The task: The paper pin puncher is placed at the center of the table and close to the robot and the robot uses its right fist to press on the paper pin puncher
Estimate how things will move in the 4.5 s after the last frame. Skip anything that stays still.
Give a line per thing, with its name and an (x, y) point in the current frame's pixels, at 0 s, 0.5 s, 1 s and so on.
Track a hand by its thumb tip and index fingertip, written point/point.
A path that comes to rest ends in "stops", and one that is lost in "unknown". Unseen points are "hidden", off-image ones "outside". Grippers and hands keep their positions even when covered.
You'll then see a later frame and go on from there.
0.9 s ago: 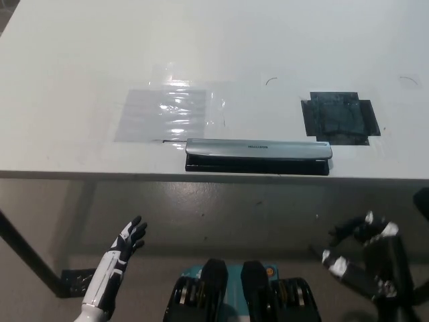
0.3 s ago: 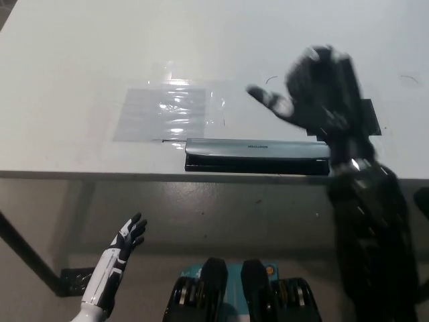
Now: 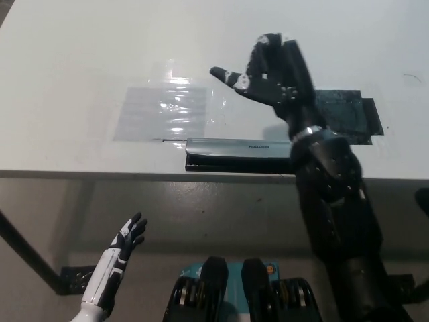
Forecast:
left robot hand: (129, 237)/(140, 213) (128, 234)/(139, 211) (127, 233)/(139, 209) (127, 234)/(139, 211) (127, 243)/(137, 219) (127, 246)/(138, 222) (127, 244)/(139, 221) (127, 240)/(139, 216) (128, 235)/(140, 211) (129, 231)/(140, 207)
right robot hand: (211, 70)/(249, 70) (206, 102)/(223, 93) (212, 123)/(231, 117) (194, 135)/(211, 127) (192, 141)/(206, 126) (210, 125)/(245, 131) (263, 129)/(298, 129) (312, 214)/(337, 200) (312, 287)/(344, 230) (301, 295)/(337, 231)

